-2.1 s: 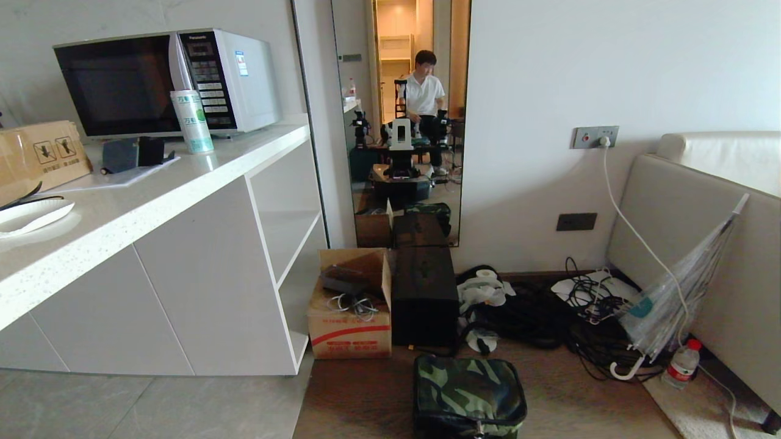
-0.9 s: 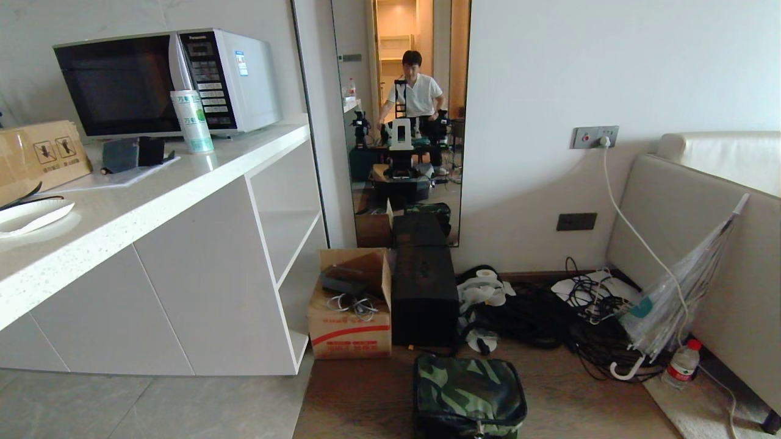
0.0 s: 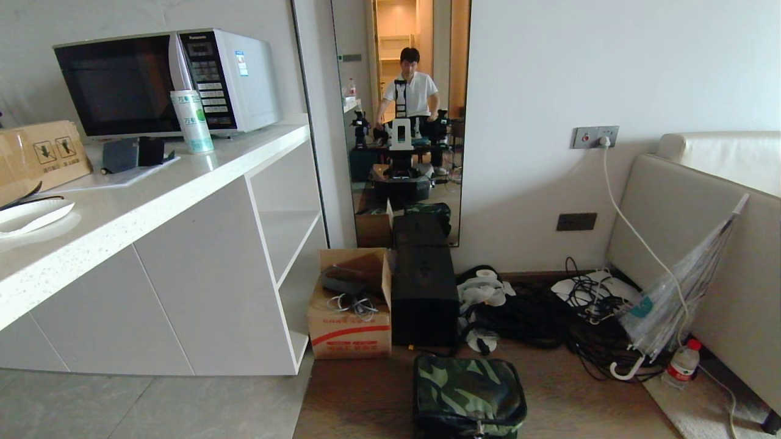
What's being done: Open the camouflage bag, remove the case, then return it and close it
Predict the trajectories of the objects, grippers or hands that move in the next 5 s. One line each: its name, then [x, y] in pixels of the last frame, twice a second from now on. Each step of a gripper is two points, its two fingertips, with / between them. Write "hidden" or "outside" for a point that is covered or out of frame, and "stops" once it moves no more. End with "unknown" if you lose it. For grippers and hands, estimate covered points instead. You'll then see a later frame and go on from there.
camouflage bag: [469, 401] [467, 398] [466, 395] [466, 387] [467, 371] [468, 352] [470, 333] [472, 316] [476, 299] [479, 283] [484, 266]

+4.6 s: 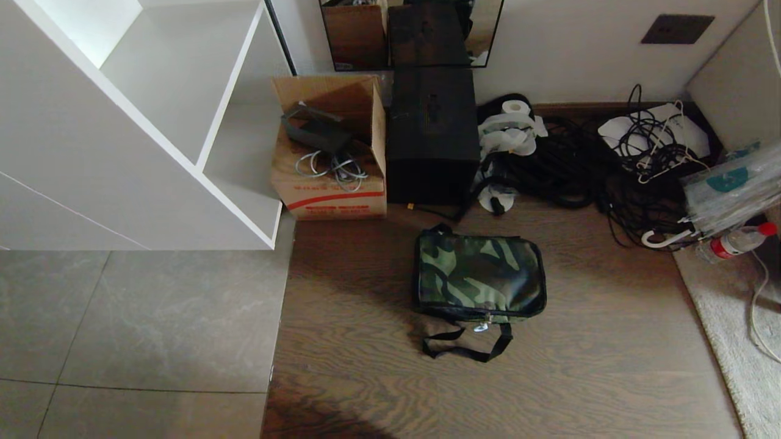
camouflage bag: [480, 279] [485, 263] [490, 247] [499, 230] [505, 223] stops
robot's right gripper: outside outside outside outside outside outside outside outside outside outside [730, 369]/[731, 369]

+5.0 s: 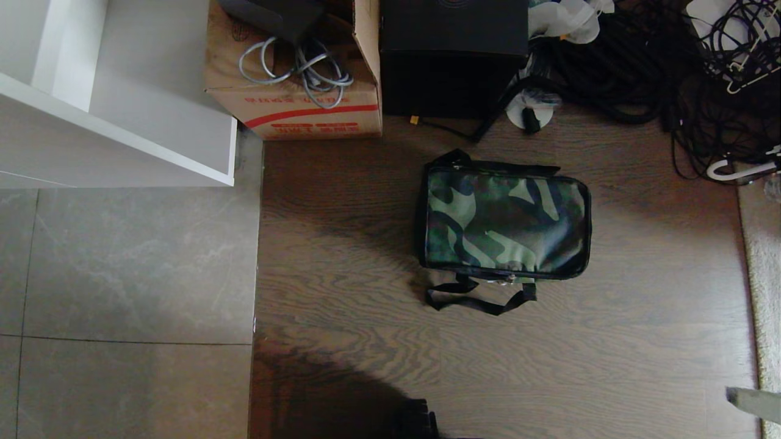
robot's right gripper: [730, 369]/[731, 369] [576, 308]/[577, 308] [505, 317]/[515, 312] [487, 300]/[517, 287] [477, 290]/[513, 276] [485, 285]/[508, 277] [496, 280]/[497, 280] [508, 304]/[509, 304] [504, 296]/[510, 293] [488, 297]/[514, 283] [477, 286]/[511, 272]

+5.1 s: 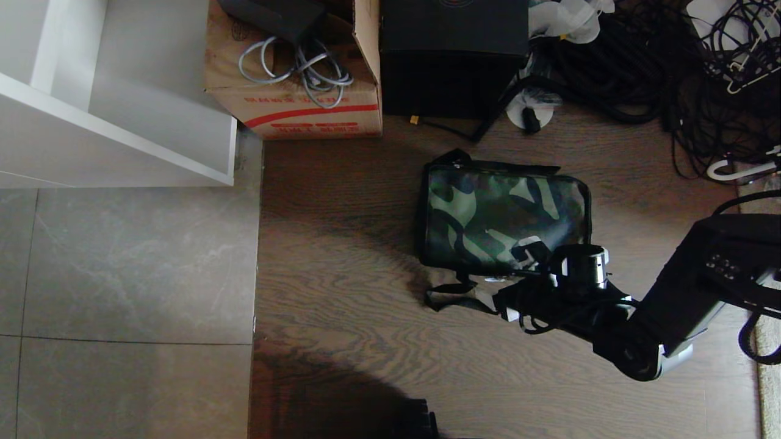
robot's right gripper: [476, 286]/[511, 271] [483, 281]/[502, 273] [492, 279]/[493, 279] [510, 295]/[512, 294] [541, 291]/[542, 290] [566, 287]/[567, 287] [594, 285]/[595, 284] [618, 283]/[618, 283] [615, 279]/[616, 278] [606, 288]/[606, 287] [603, 288]/[604, 287]

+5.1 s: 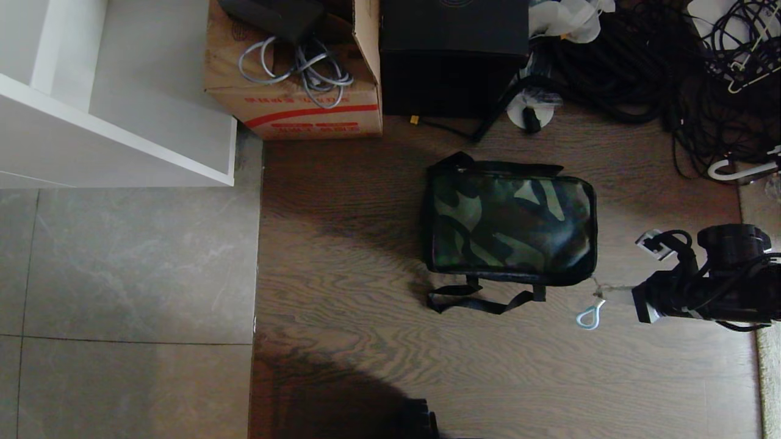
robot's right gripper: [602, 286]/[603, 286] [599, 279]/[600, 278] [598, 264]/[599, 264] [597, 247]/[597, 247] [601, 241]/[601, 241] [611, 232]/[611, 232] [606, 217]/[606, 217] [597, 200]/[597, 200] [605, 188]/[605, 188] [611, 170]/[611, 170] [607, 171]/[614, 172]

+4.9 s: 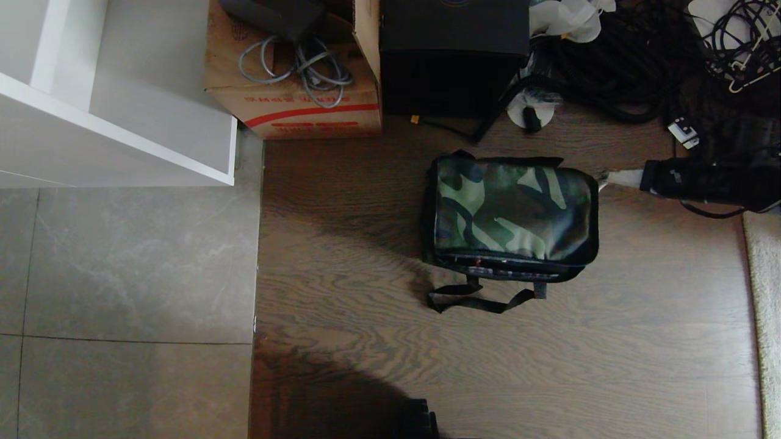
camouflage bag: [510, 220] [509, 220] [509, 221] [509, 221] [507, 220] [505, 218] [503, 217] [503, 216] [505, 212] [509, 206] [511, 199]
robot's right gripper: [610, 168]/[612, 169] [606, 181]/[620, 185] [607, 204]/[617, 217] [585, 224]/[608, 236] [568, 225]/[593, 240] [555, 204]/[577, 231] [561, 203]/[573, 217] [568, 207]/[568, 208] [580, 165]/[580, 166] [596, 123]/[597, 124] [609, 100]/[610, 112]

